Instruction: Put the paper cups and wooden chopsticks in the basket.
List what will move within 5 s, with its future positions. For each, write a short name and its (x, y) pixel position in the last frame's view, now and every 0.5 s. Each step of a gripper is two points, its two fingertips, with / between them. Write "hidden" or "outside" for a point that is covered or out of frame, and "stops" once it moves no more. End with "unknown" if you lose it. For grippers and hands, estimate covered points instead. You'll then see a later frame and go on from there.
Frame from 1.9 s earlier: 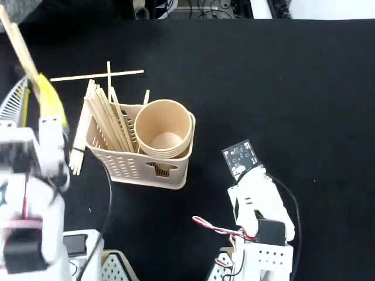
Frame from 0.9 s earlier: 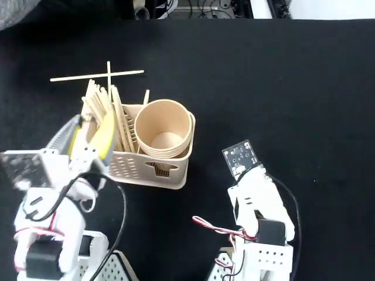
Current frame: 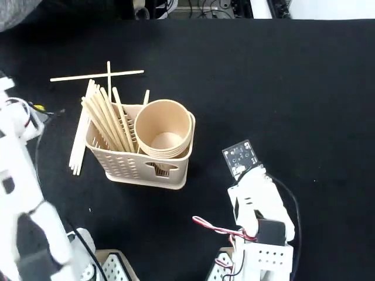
beige plastic basket: (141, 147) (141, 147) (141, 147) (138, 152) (137, 157) (138, 154) (140, 146) stops
stack of paper cups: (163, 129) (163, 129) (163, 129) (161, 143) (159, 156) (161, 147) (163, 128) stops
pair of wooden chopsticks: (105, 129) (105, 129) (105, 129) (105, 144) (103, 160) (104, 152) (109, 128) stops
wooden chopstick: (81, 126) (81, 126) (76, 126) (69, 114) (56, 91) (41, 69) (49, 72) (86, 91) (104, 123) (103, 149) (103, 149)
wooden chopstick: (80, 124) (80, 124) (75, 123) (72, 123) stops
wooden chopstick: (84, 129) (84, 129) (78, 129) stops
wooden chopstick: (88, 130) (88, 130) (81, 130) stops
left gripper: (13, 118)/(45, 112) (57, 132)/(84, 129) (68, 132)/(80, 131) (64, 121)/(72, 121) (56, 108)/(64, 107) (42, 88)/(51, 86) (50, 82)/(58, 80) (89, 110)/(102, 107) (74, 120)/(104, 114) (26, 128)/(64, 117) (21, 118)/(54, 115)

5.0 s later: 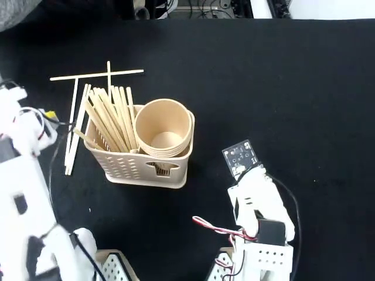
beige plastic basket: (140, 146) (140, 146) (140, 146) (139, 152) (138, 159) (138, 158) (140, 146) stops
stack of paper cups: (163, 128) (163, 128) (163, 128) (162, 140) (161, 155) (161, 153) (163, 128) stops
pair of wooden chopsticks: (109, 128) (109, 128) (109, 128) (109, 138) (108, 151) (108, 151) (108, 129) stops
wooden chopstick: (103, 149) (103, 149) (103, 149) (102, 160) (100, 173) (101, 168) (103, 138) stops
wooden chopstick: (71, 122) (71, 122) (71, 122) (66, 115) (59, 106) (47, 96) (26, 85) (32, 103) (63, 151) (94, 199) (106, 218)
wooden chopstick: (77, 129) (77, 129) (77, 129) (71, 122) (63, 112) (62, 114) (71, 131) stops
wooden chopstick: (80, 130) (80, 130) (80, 130) (73, 122) (65, 113) (63, 113) (69, 129) (86, 129) stops
left gripper: (21, 118)/(54, 115) (39, 122)/(66, 120) (57, 126)/(79, 125) (58, 123)/(75, 122) (55, 117)/(67, 117) (45, 105)/(53, 104) (21, 82)/(30, 80) (30, 105)/(40, 101) (52, 111)/(72, 108) (73, 117)/(103, 115) (41, 123)/(72, 118)

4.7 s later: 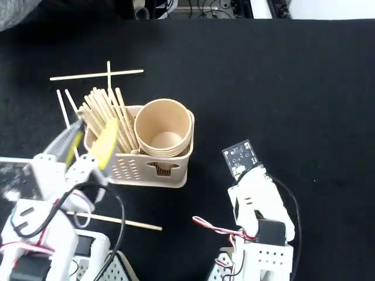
wooden chopstick: (70, 132) (70, 132) (70, 132) (70, 132) (71, 132) (71, 133) (38, 146) (33, 133) (31, 103) (61, 99) (97, 124)
left gripper: (82, 119)/(116, 118) (14, 125)/(43, 118) (34, 119)/(60, 113) (56, 120)/(78, 112) (58, 119)/(78, 111) (61, 118)/(68, 115) (19, 126)/(26, 122) (7, 113)/(16, 108) (9, 91)/(15, 86) (52, 93)/(60, 89) (72, 118)/(107, 111)

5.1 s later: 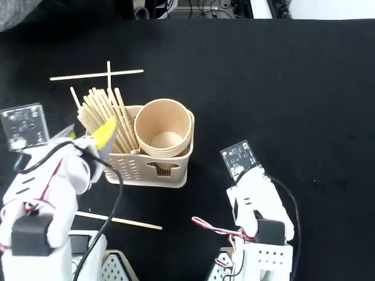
wooden chopstick: (106, 218) (106, 218) (106, 218) (106, 218) (88, 231) (29, 184) (25, 94) (71, 98) (99, 124) (104, 131) (105, 132)
left gripper: (75, 124)/(116, 116) (9, 161)/(41, 148) (33, 203)/(64, 185) (51, 217)/(71, 200) (40, 211)/(48, 204) outside (0, 64)/(0, 63) (36, 69)/(43, 67) (56, 81)/(76, 73) (28, 89)/(56, 77) (19, 101)/(48, 88)

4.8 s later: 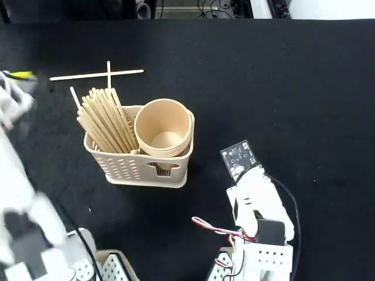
wooden chopstick: (103, 138) (103, 138) (103, 138) (103, 138) (103, 138) (103, 138) (103, 138) (103, 140) (102, 149) stops
wooden chopstick: (88, 128) (88, 128) (70, 121) (52, 115) (34, 109) (55, 108) (76, 108) (94, 114) (102, 144) stops
left gripper: (6, 94)/(36, 78) (39, 112)/(66, 101) (29, 101)/(50, 92) (20, 90)/(35, 83) (11, 78)/(19, 74) (36, 83)/(45, 79) (62, 87)/(71, 84) (79, 92)/(96, 90) (62, 99)/(106, 93) (55, 95)/(88, 85) (48, 91)/(71, 77)

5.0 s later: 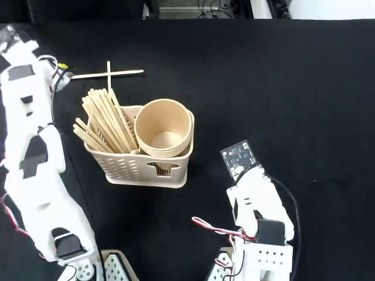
wooden chopstick: (97, 76) (97, 76) (97, 76) (97, 76) (97, 76) (97, 76) (97, 77) (99, 82) (93, 91) (75, 105) (60, 116)
left gripper: (48, 91)/(71, 77) (55, 89)/(75, 75) (62, 88)/(80, 74) (63, 86)/(80, 72) (64, 85)/(78, 74) (68, 83)/(78, 76) (65, 83)/(79, 68) (71, 87)/(81, 78) (68, 91)/(76, 84) (52, 93)/(60, 86) (39, 95)/(46, 88)

